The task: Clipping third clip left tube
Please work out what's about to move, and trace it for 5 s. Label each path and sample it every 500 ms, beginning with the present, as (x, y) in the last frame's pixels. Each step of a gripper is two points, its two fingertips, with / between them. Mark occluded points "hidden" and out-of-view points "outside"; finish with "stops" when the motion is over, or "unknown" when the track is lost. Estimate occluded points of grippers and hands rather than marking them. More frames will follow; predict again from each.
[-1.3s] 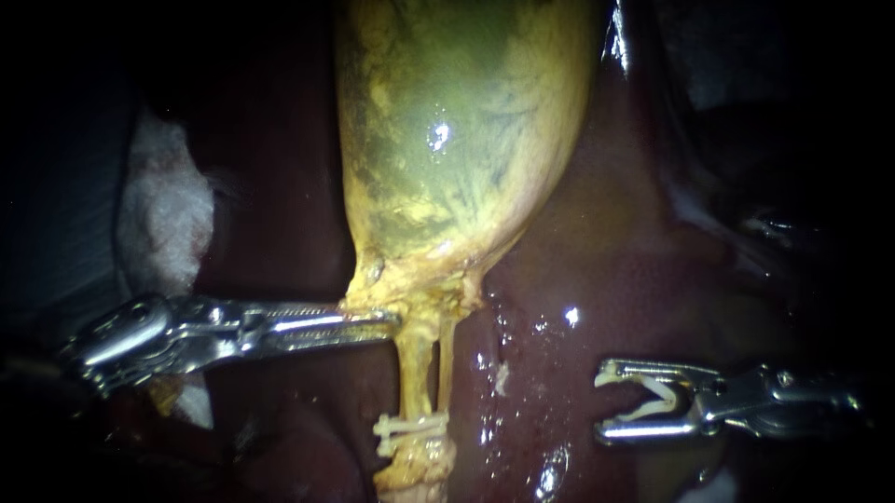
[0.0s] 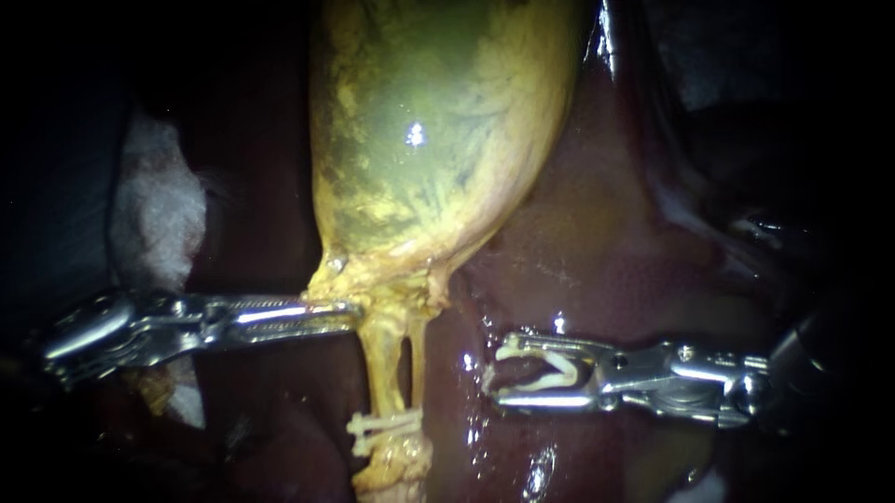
white surgical clip: (533, 370) (491, 377) (421, 384) (402, 382) (396, 378) (399, 372) (396, 370) (387, 373) (377, 377) stops
left gripper: (362, 307)/(358, 324) (336, 306)/(331, 324) (336, 309)/(331, 326) (338, 310)/(333, 327) (339, 311)/(335, 328) (341, 312)/(336, 329) (345, 316)/(341, 333) (351, 322)/(346, 337) stops
right gripper: (502, 340)/(489, 401) (459, 349)/(445, 408) (389, 359)/(373, 414) (374, 359)/(355, 412) (370, 356)/(352, 407) (374, 348)/(356, 399) (373, 346)/(355, 396) (363, 350)/(344, 397) (350, 358)/(334, 395) (347, 366)/(338, 386) (345, 369)/(340, 381)

